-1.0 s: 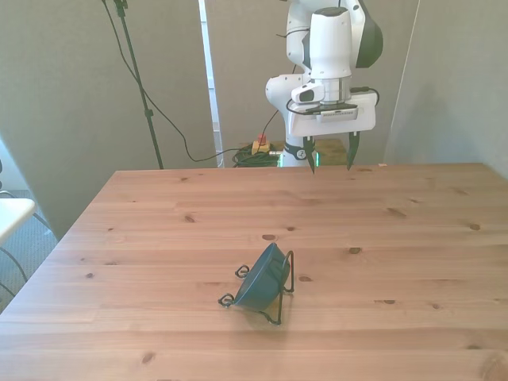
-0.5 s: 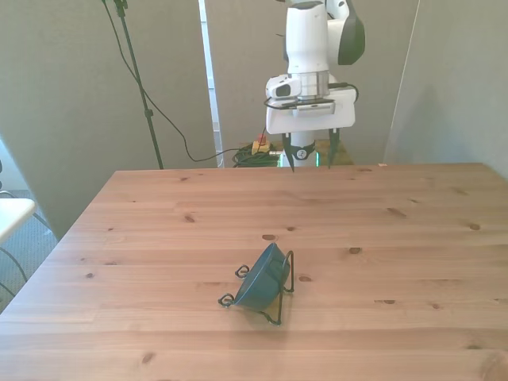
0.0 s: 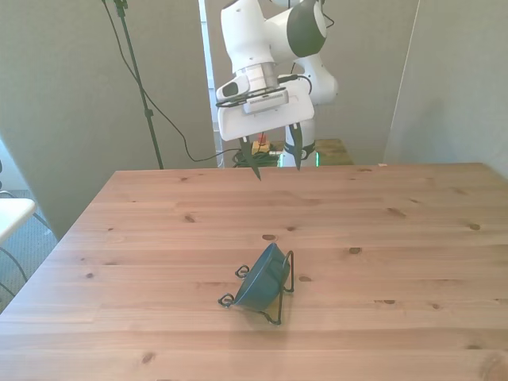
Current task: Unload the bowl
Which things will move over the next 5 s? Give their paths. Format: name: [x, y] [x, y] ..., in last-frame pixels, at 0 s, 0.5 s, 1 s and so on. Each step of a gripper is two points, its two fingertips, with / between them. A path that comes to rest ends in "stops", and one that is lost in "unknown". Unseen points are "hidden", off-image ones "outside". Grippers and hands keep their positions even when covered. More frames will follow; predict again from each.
blue bowl: [263, 279] [263, 279] [263, 279] [263, 279] [263, 279] [263, 279] [263, 279] [264, 279] [254, 271] [278, 232] [309, 210]
gripper: [259, 177]/[294, 167] [229, 204]/[268, 192] [227, 231]/[266, 217] [251, 249]/[288, 230] [258, 258]/[296, 241] [262, 253]/[301, 236] [268, 254]/[292, 244] [280, 256]/[284, 254] [280, 252]/[280, 252] [292, 210]/[292, 210] [331, 199]/[331, 199]

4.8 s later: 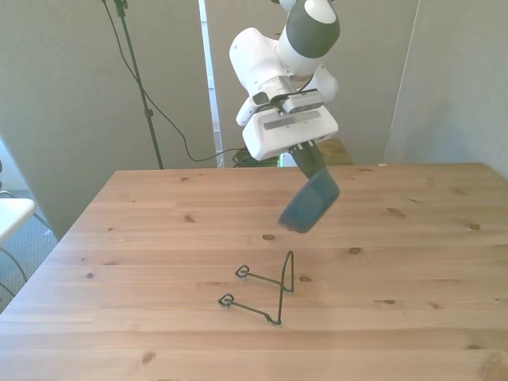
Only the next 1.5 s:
blue bowl: [310, 201] [307, 225] [293, 229] [292, 229]
gripper: [328, 188]/[328, 188] [323, 208]/[323, 208] [311, 217]/[311, 217] [308, 215]/[311, 213]

